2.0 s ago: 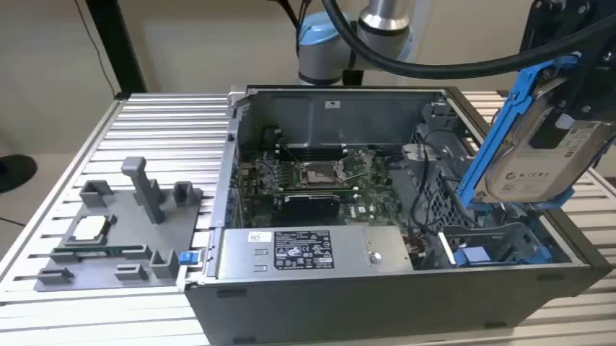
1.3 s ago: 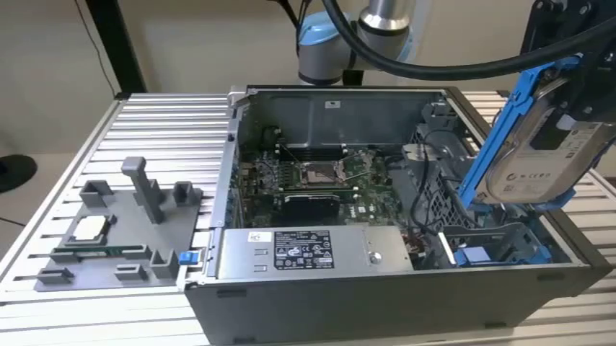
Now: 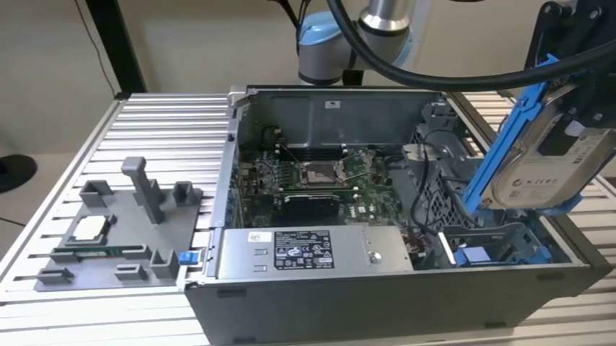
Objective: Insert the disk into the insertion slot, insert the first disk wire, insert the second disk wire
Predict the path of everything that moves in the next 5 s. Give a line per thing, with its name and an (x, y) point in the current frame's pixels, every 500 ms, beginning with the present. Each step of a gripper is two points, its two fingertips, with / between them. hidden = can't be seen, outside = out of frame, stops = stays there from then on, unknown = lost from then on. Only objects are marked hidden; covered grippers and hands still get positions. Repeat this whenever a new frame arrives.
hard disk in blue caddy: (553, 145) (551, 152) (547, 159) (544, 165) (539, 173) (536, 177) (534, 181) stops
gripper: (540, 142)/(540, 142) (537, 149)/(537, 149) (535, 156)/(535, 156) (530, 163)/(530, 163) (527, 169)/(527, 169) (524, 175)/(524, 175) (521, 178)/(521, 178) stops

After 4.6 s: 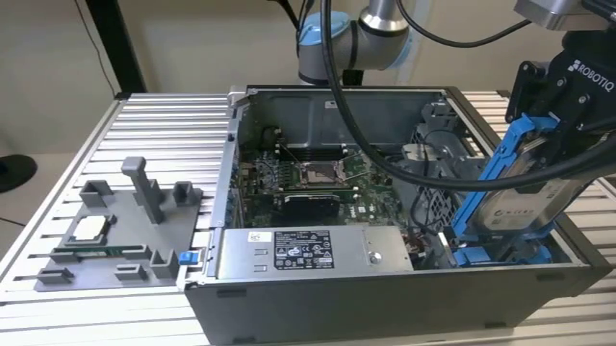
hard disk in blue caddy: (531, 184) (531, 184) (530, 184) (528, 186) (526, 189) (524, 192) (520, 195) (518, 198) (515, 202) (511, 205) (508, 210)
gripper: (519, 180)/(519, 180) (519, 180)/(519, 180) (517, 181)/(517, 181) (515, 182)/(515, 182) (513, 184)/(513, 184) (511, 187)/(511, 187) (507, 190)/(507, 190) (507, 192)/(507, 192) (504, 196)/(504, 196) (501, 199)/(501, 199) (497, 204)/(497, 204)

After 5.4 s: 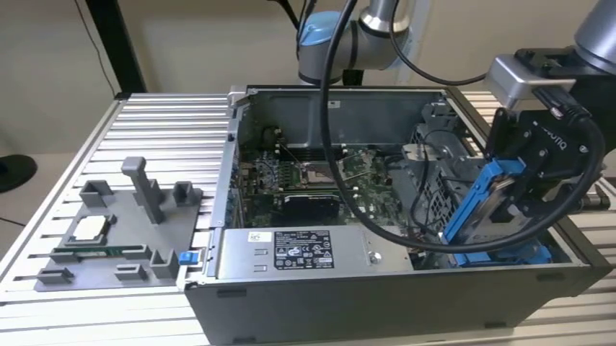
hard disk in blue caddy: (504, 213) (500, 218) (497, 223) (496, 226) (495, 227) (495, 227) (490, 234) (484, 243) (478, 252) (472, 262) (471, 263)
gripper: (495, 208)/(495, 208) (491, 213)/(491, 213) (488, 218)/(488, 218) (485, 222)/(485, 222) (484, 222)/(484, 222) (484, 223)/(484, 223) (484, 223)/(484, 223) (484, 223)/(484, 223) (473, 189)/(508, 248) (474, 188)/(509, 248) (476, 184)/(513, 244)

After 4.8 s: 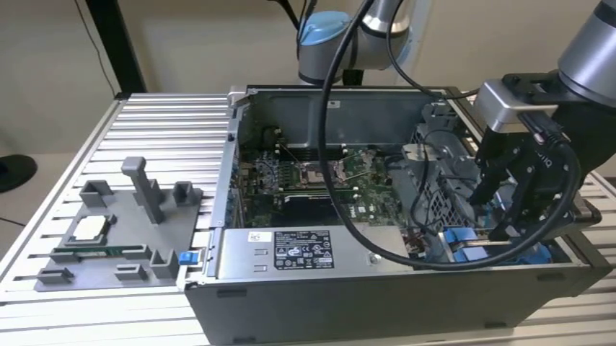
gripper: (475, 186)/(511, 246) (478, 181)/(515, 241) (482, 175)/(520, 235) (486, 168)/(526, 229) (489, 163)/(530, 223) (491, 159)/(534, 220) (492, 157)/(535, 218) (493, 156)/(535, 217) (491, 155)/(531, 215) (488, 156)/(527, 216) (484, 158)/(524, 217)

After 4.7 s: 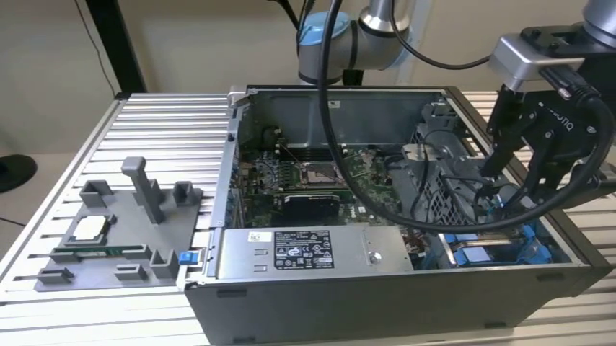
gripper: (487, 158)/(526, 217) (483, 157)/(523, 216) (482, 156)/(523, 215) (482, 156)/(523, 215) (482, 156)/(522, 215) (493, 188)/(495, 191) (492, 188)/(492, 188) stops

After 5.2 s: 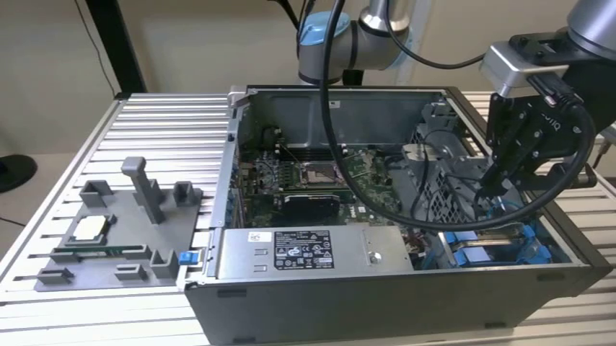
black disk wire: (471, 180) (472, 180) (473, 181) (474, 182) (476, 183) (477, 184) (477, 184) (478, 185) (479, 185) (482, 185) (485, 184)
gripper: (492, 188)/(492, 188) (495, 189)/(495, 189) (497, 192)/(497, 192) (499, 194)/(499, 194) (499, 194)/(499, 194) (498, 196)/(498, 196) (499, 199)/(499, 199) (501, 202)/(501, 202) (503, 204)/(503, 204) (505, 205)/(505, 205) (508, 207)/(508, 207)

